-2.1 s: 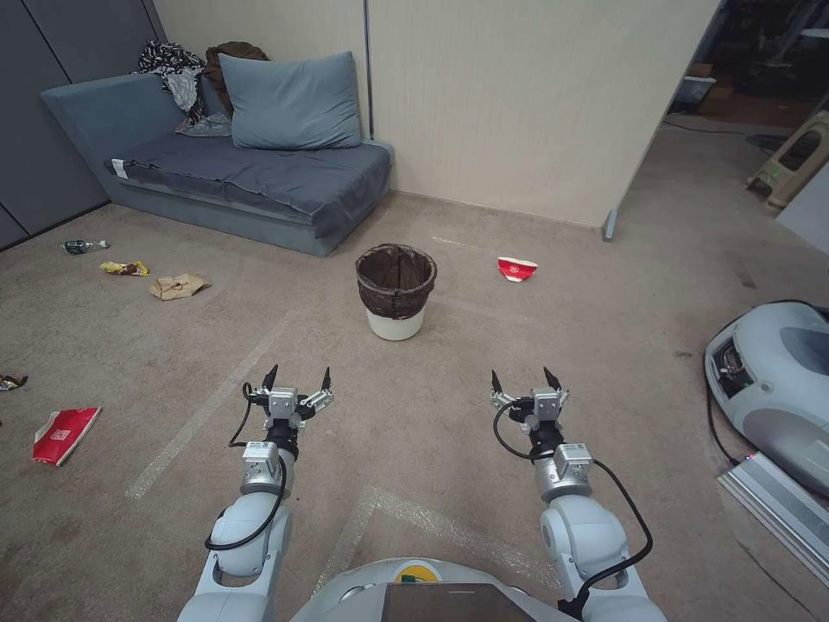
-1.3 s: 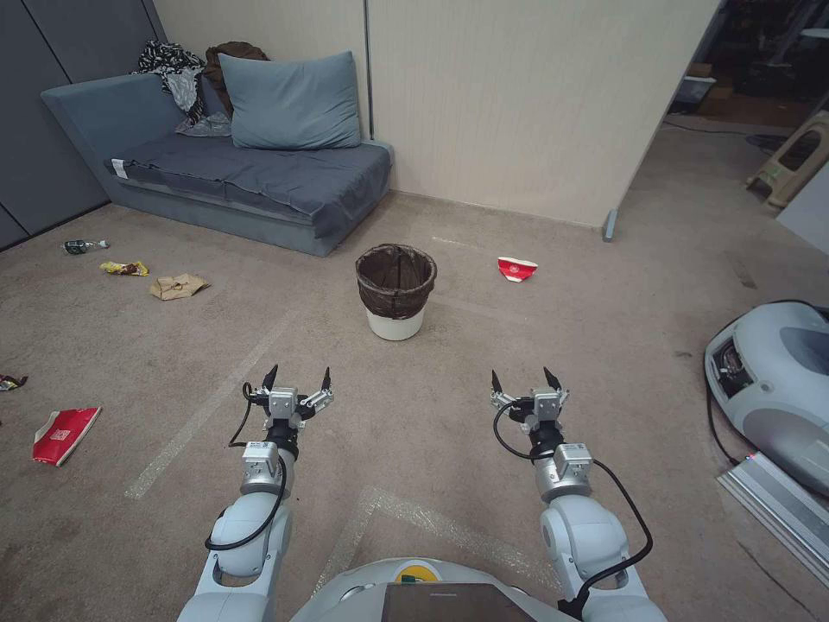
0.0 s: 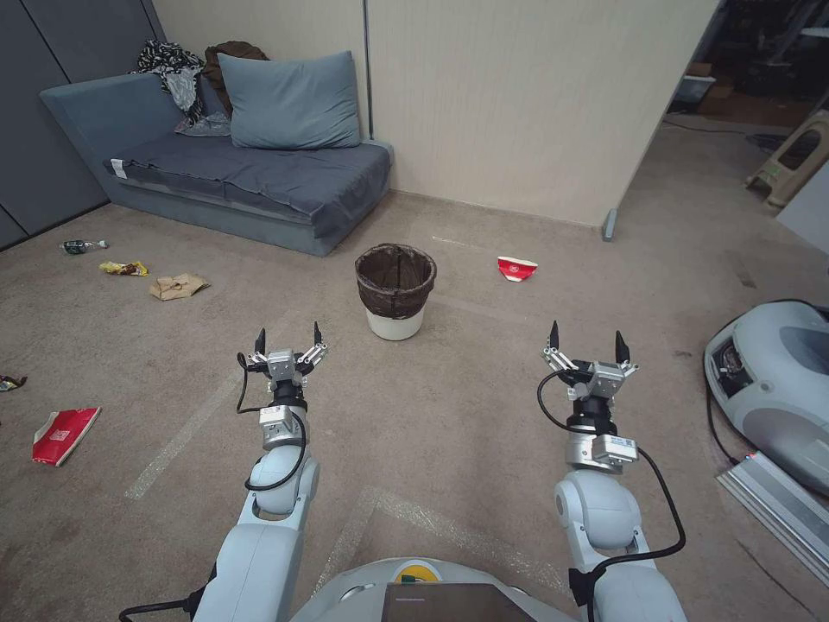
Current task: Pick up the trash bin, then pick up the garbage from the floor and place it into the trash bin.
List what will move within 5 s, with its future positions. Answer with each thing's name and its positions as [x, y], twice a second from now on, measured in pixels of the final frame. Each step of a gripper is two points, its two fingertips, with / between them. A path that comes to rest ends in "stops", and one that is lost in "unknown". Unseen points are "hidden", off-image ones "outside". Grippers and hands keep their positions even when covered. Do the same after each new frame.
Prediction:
white trash bin with black liner: [395, 292] [395, 292] [395, 292] [395, 295] [392, 315] [392, 359] [390, 404] [390, 418] stops
flattened red paper cup: [517, 268] [517, 268] [517, 268] [517, 271] [522, 286] [535, 317] [548, 348] [552, 357] stops
robot's left gripper: [265, 327]/[317, 320] [266, 329]/[318, 322] [267, 331]/[318, 324] [269, 330]/[320, 323] [270, 327]/[320, 321] [270, 326]/[321, 319] [269, 325]/[320, 318] [267, 324]/[318, 317] [269, 302]/[321, 304] [310, 317]/[354, 324] [327, 352]/[368, 359]

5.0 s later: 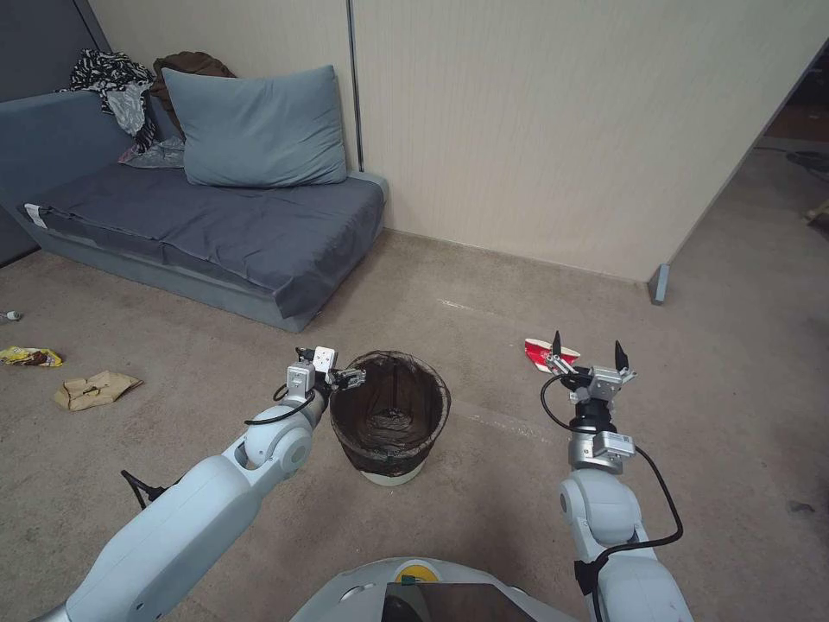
white trash bin with black liner: [390, 416] [390, 416] [390, 416] [390, 416] [390, 416] [391, 417] [394, 418] [396, 414] [405, 392] [406, 384] [400, 393]
robot's left gripper: [327, 352]/[368, 359] [331, 375]/[371, 381] [336, 382]/[377, 387] [336, 383]/[377, 385] [331, 385]/[372, 385] [343, 390]/[368, 389] [356, 390]/[359, 390] [352, 394]/[354, 394] [362, 372]/[364, 372] [366, 344]/[368, 344] [349, 368]/[351, 368]
robot's right gripper: [617, 340]/[559, 330] [616, 341]/[559, 330] [617, 340]/[560, 328] [615, 338]/[559, 327] [614, 339]/[557, 327] [615, 339]/[559, 327] [615, 339]/[559, 327] [615, 339]/[559, 326] [620, 337]/[563, 324] [642, 339]/[582, 323] [645, 339]/[585, 323]

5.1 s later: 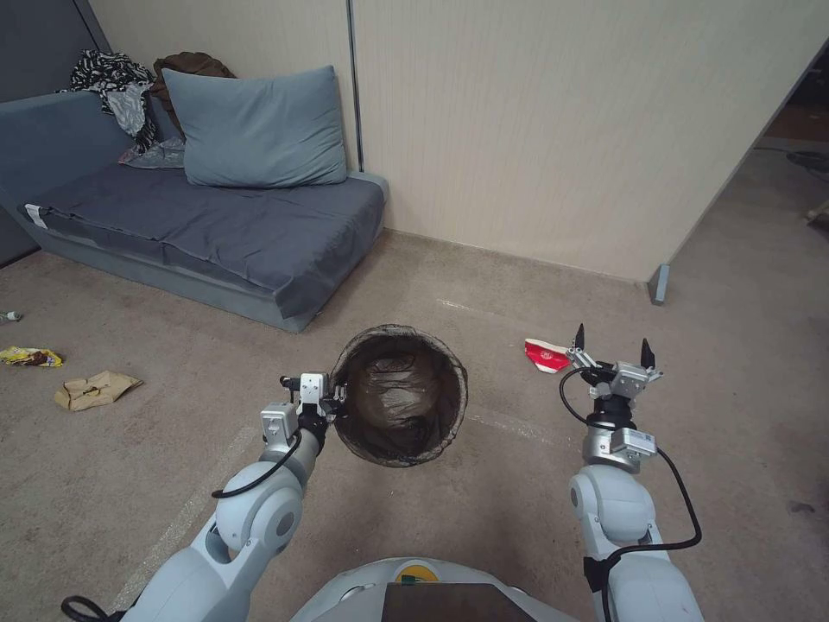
white trash bin with black liner: [399, 395] [400, 407] [405, 413] [407, 413] [406, 411] [405, 408] [407, 409] [403, 407] stops
flattened red paper cup: [551, 355] [551, 355] [551, 355] [552, 359] [565, 389] [579, 421] stops
robot's right gripper: [646, 338]/[585, 323] [647, 340]/[585, 325] [649, 340]/[586, 326] [648, 340]/[585, 326] [647, 339]/[584, 325] [646, 339]/[584, 325] [647, 339]/[584, 325] [668, 332]/[602, 324] [672, 325]/[612, 327] [642, 346]/[596, 358] [628, 359]/[587, 376]

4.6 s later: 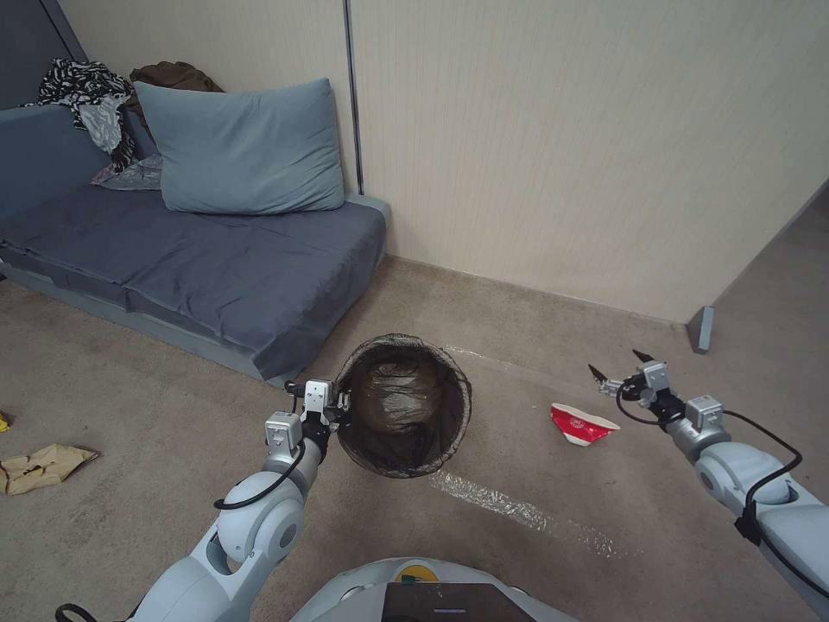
white trash bin with black liner: [403, 406] [399, 402] [401, 402] [403, 403] [404, 404] [406, 404] [407, 404] [407, 401] [408, 400] [412, 406] [416, 416]
flattened red paper cup: [583, 424] [583, 424] [583, 424] [583, 424] [583, 426] [584, 428] [588, 427] [583, 424] [584, 404] [584, 337] [576, 246]
robot's right gripper: [637, 351]/[592, 365] [627, 360]/[586, 376] [617, 369]/[580, 389] [611, 387]/[577, 408] [598, 405]/[566, 424] [602, 417]/[571, 435] [604, 421]/[574, 438] [593, 422]/[582, 428] [587, 415]/[587, 415] [602, 361]/[602, 361] [604, 248]/[603, 248]

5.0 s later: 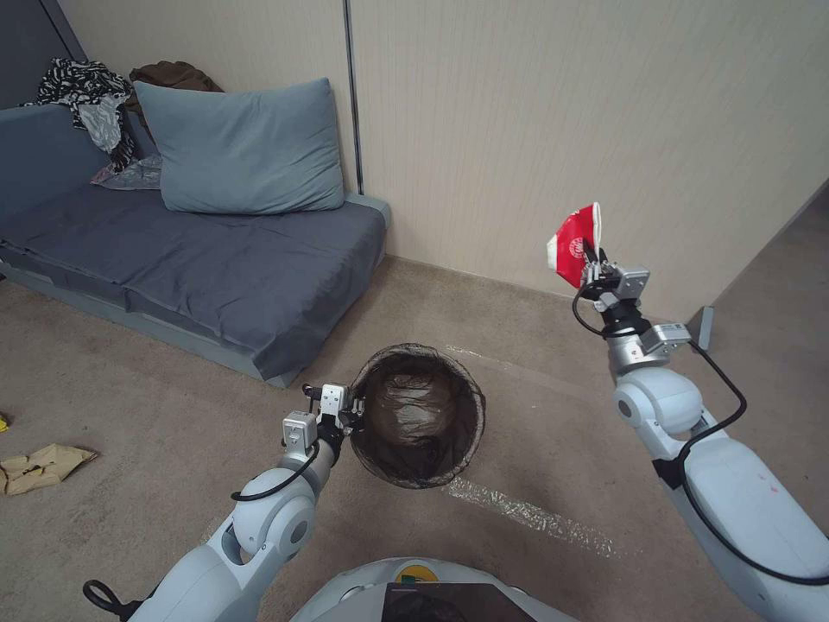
flattened red paper cup: [576, 246] [520, 288] [463, 329] [428, 362] [426, 384] [423, 406] [421, 415] [417, 414] [414, 412] stops
robot's right gripper: [604, 248]/[603, 248] [532, 255]/[531, 255] [484, 300]/[484, 300] [432, 354]/[432, 354] [416, 384]/[415, 384] [430, 373]/[411, 384] [443, 360]/[402, 385] [542, 292]/[487, 303] [616, 324]/[552, 322] [613, 347]/[549, 343] [607, 349]/[544, 345]

